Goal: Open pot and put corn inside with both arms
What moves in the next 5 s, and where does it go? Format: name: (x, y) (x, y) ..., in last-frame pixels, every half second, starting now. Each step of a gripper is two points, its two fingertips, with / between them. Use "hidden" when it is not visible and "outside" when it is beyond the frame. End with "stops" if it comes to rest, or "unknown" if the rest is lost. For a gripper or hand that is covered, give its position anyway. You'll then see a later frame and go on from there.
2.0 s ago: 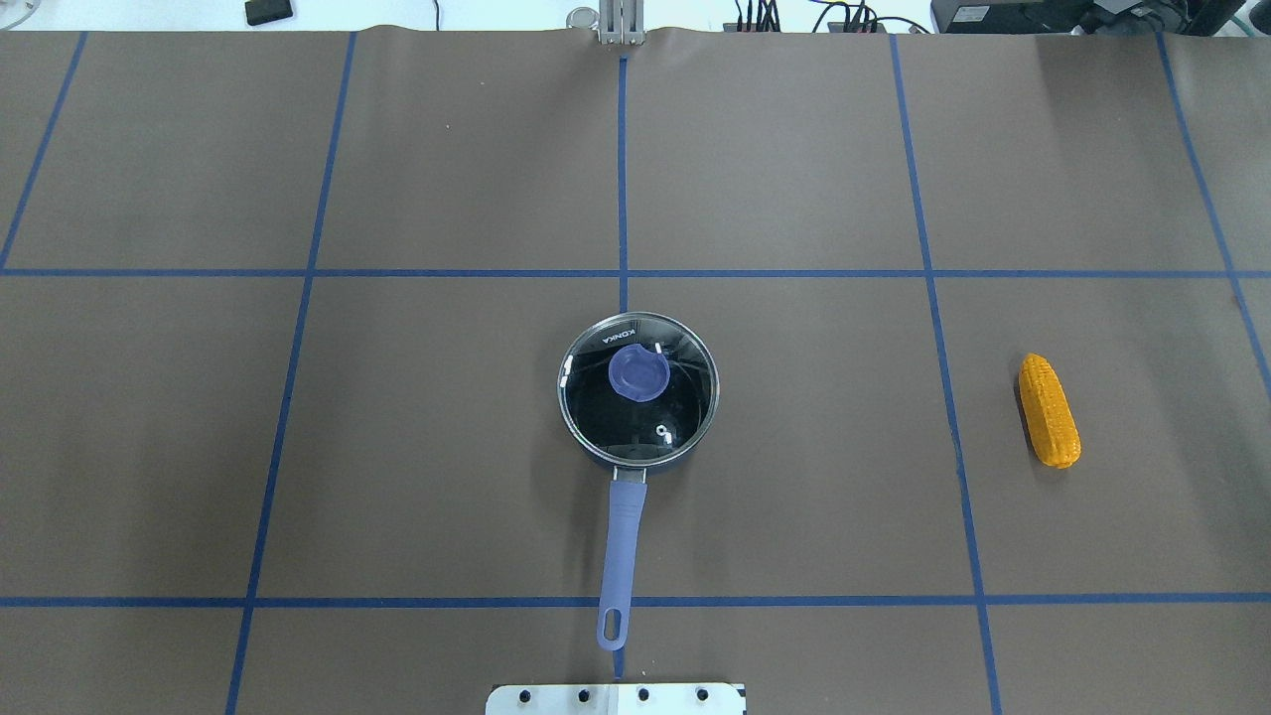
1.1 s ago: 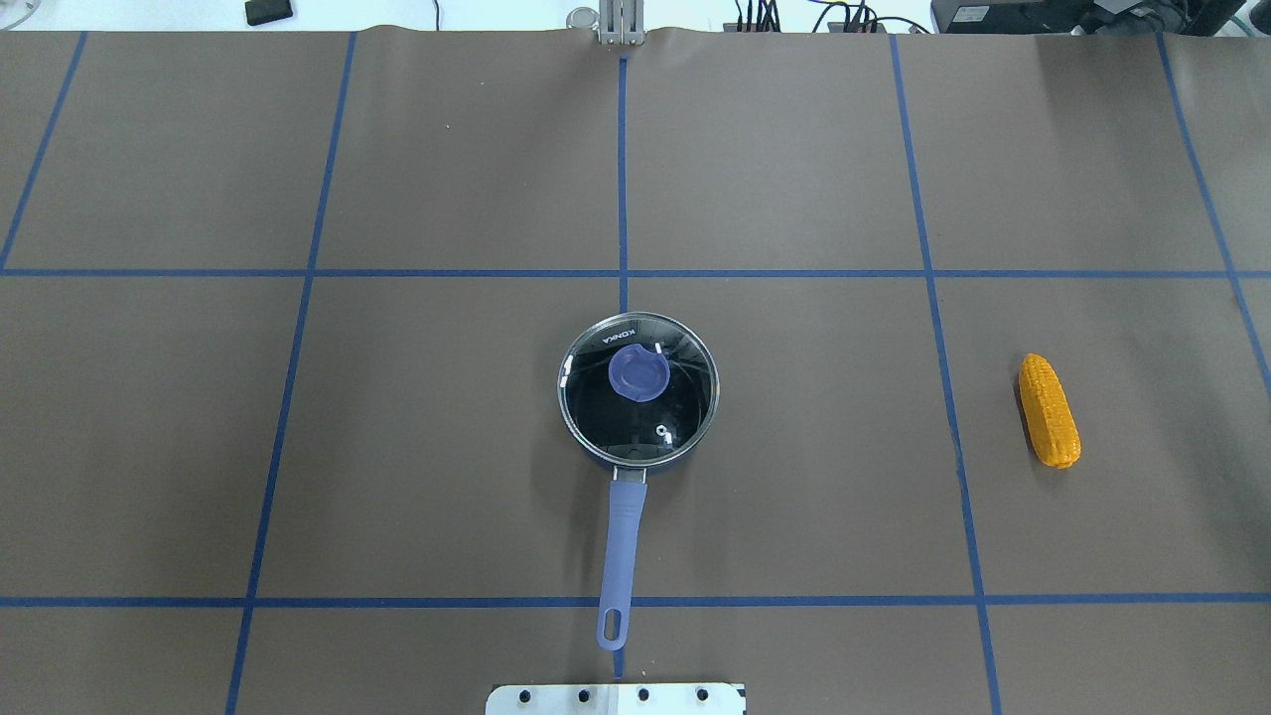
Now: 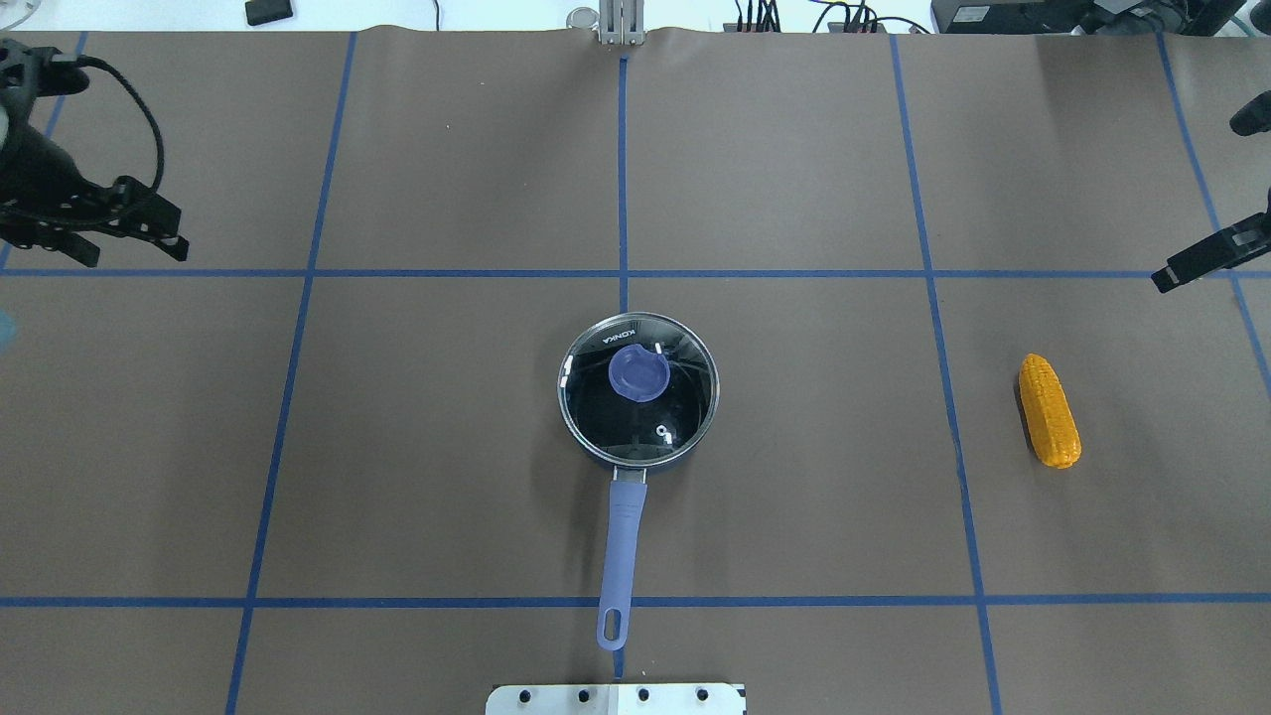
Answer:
robot's left gripper: (99, 258)/(183, 254) (303, 291)/(386, 280) (421, 309)/(506, 295) (513, 334)/(598, 321) (574, 389)/(660, 384) (606, 391)/(691, 388) (604, 390)/(687, 390) stops
robot's right gripper: (1158, 284)/(1223, 259) (1098, 310)/(1158, 287) (1028, 351)/(1091, 328) (1023, 403)/(1085, 376) (1040, 449)/(1100, 420) (1040, 467)/(1099, 437) (1039, 473)/(1096, 443) (1036, 478)/(1087, 449) (1043, 461)/(1086, 438) (1030, 446)/(1073, 424) (1024, 433)/(1058, 416)

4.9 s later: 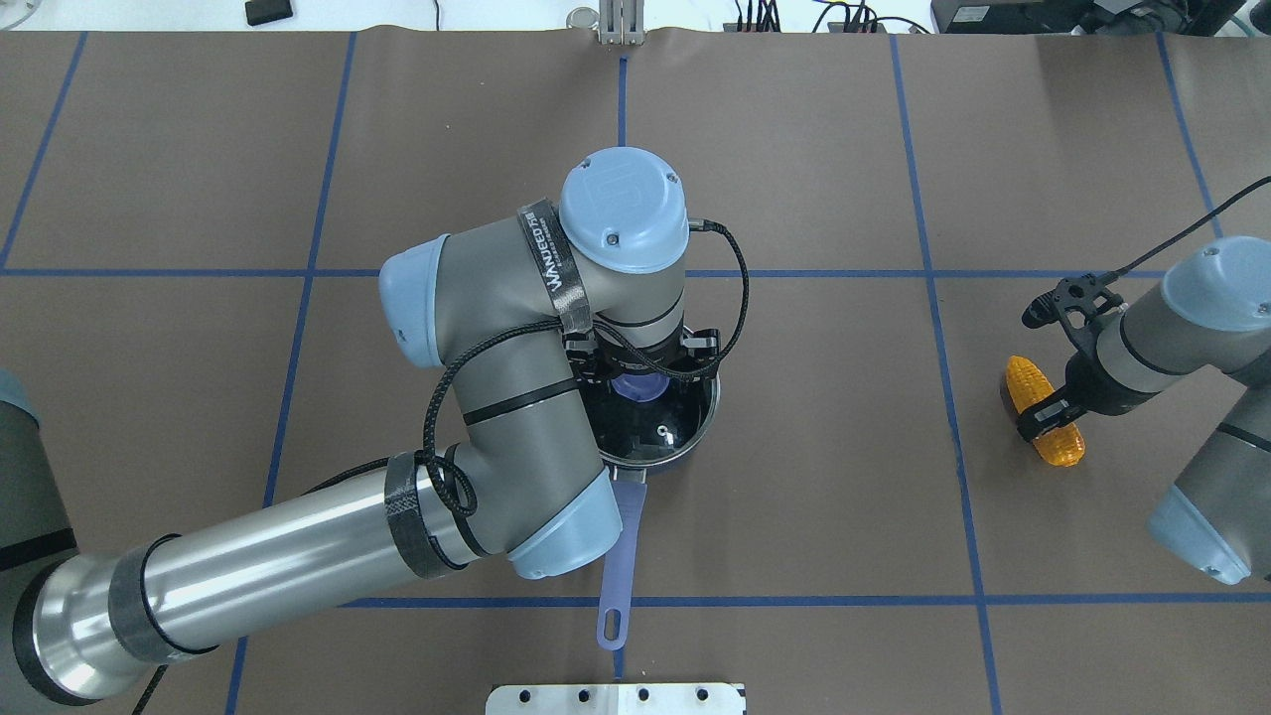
glass lid with blue knob: (638, 389) (639, 385) (637, 366) (602, 317) (523, 269) (442, 252) (347, 255) (266, 284) (234, 307) (227, 317) (224, 318)
yellow corn cob: (1045, 411) (1042, 401) (1011, 373) (905, 359) (775, 389) (698, 391) (648, 377) (647, 391) stops
robot's left gripper: (607, 382)/(683, 382) (612, 380)/(672, 379) (608, 358)/(667, 356) (577, 303)/(638, 299) (487, 254)/(548, 252) (406, 235)/(465, 238) (312, 238)/(368, 247) (215, 265)/(266, 279) (201, 298)/(248, 309) (184, 303)/(232, 314) (147, 275)/(213, 286)
robot's right gripper: (1023, 434)/(1059, 416) (1032, 422)/(1056, 411) (996, 392)/(1020, 381) (898, 375)/(923, 363) (762, 412)/(787, 397) (685, 419)/(711, 403) (630, 390)/(657, 375) (629, 349)/(685, 324) (696, 271)/(765, 250) (749, 255)/(814, 232) (772, 254)/(838, 232)

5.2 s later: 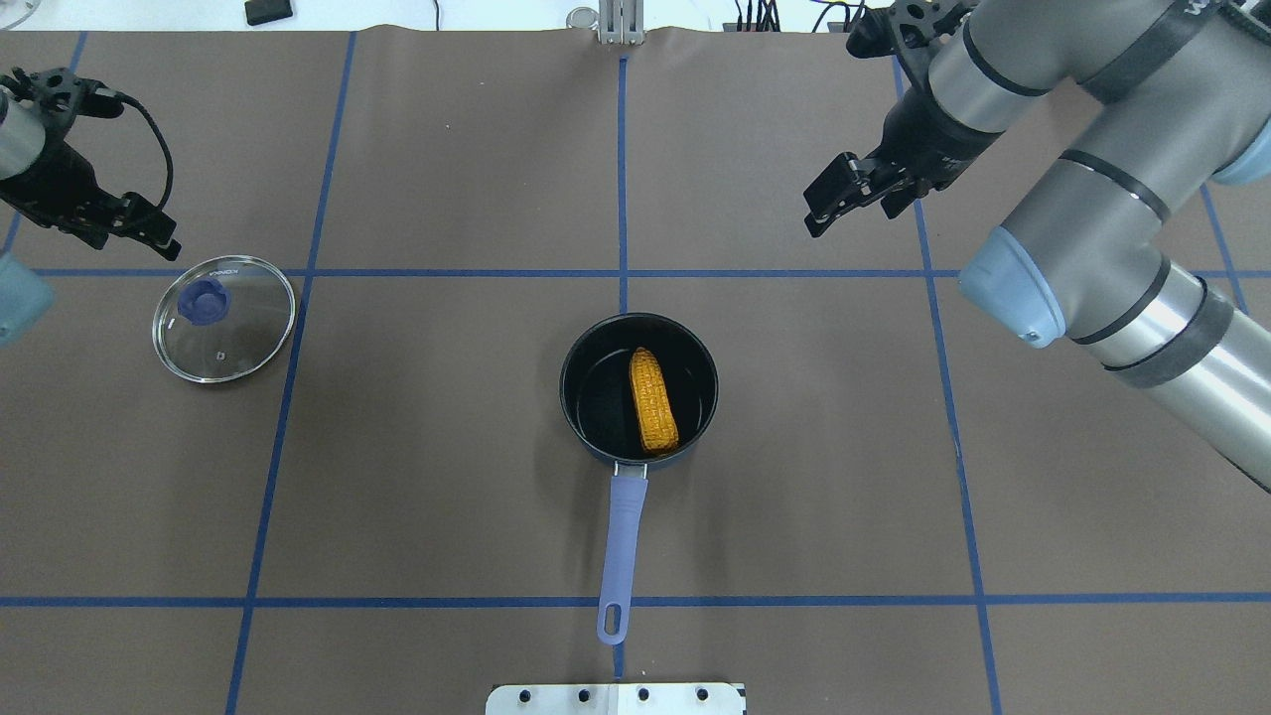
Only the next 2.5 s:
robot's left gripper: (99, 244)/(167, 255) outside outside outside stops
robot's right gripper: (817, 228)/(886, 210) (998, 140)/(1077, 129) (1186, 193)/outside outside outside outside

